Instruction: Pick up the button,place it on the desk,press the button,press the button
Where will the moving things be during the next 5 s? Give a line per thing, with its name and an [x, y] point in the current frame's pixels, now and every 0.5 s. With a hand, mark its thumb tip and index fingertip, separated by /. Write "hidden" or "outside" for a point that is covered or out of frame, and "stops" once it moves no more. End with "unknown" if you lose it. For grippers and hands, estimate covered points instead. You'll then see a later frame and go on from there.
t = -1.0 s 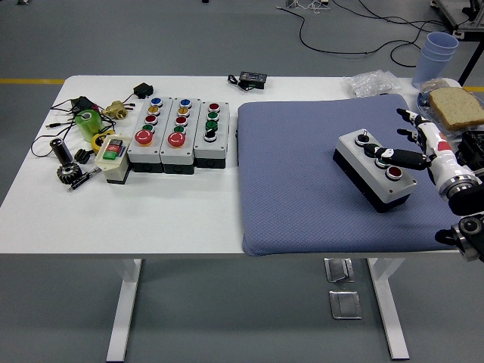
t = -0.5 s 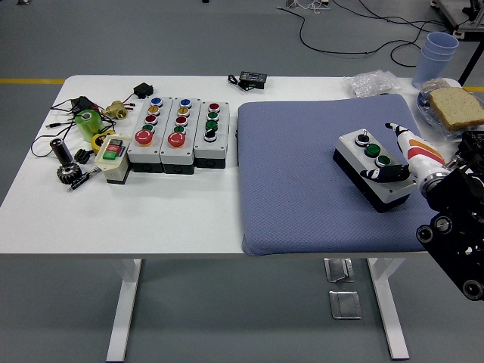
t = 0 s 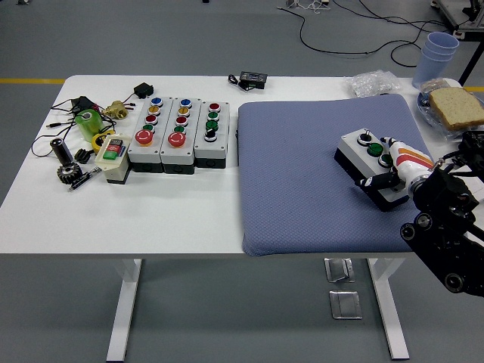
grey four-button control box: [377, 169] [381, 172] [365, 169] [331, 178] [331, 188] [333, 188] [330, 190] stops
white and black robot hand: [357, 183]/[381, 140] [372, 189]/[394, 149] [365, 192]/[374, 144] [339, 202]/[327, 151] [339, 209]/[323, 161] [347, 207]/[323, 153] [346, 207]/[320, 150] [346, 208]/[319, 150] [358, 174]/[349, 107] [361, 180]/[355, 153] [361, 188]/[357, 169]

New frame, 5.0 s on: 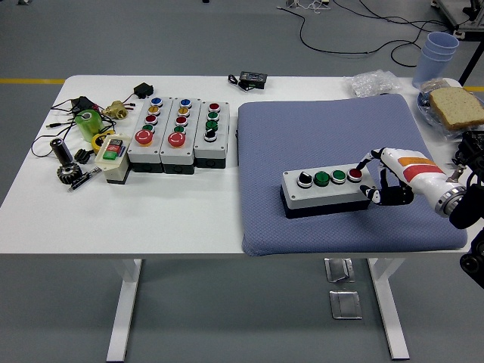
white and black robot hand: [361, 188]/[357, 169] [361, 197]/[358, 176] [352, 190]/[350, 171] [339, 196]/[337, 175] [337, 191]/[337, 169] [352, 162]/[354, 139] [384, 113]/[393, 88] [439, 110]/[429, 119] [436, 123]/[426, 131] [435, 117]/[425, 125] [435, 112]/[425, 119]

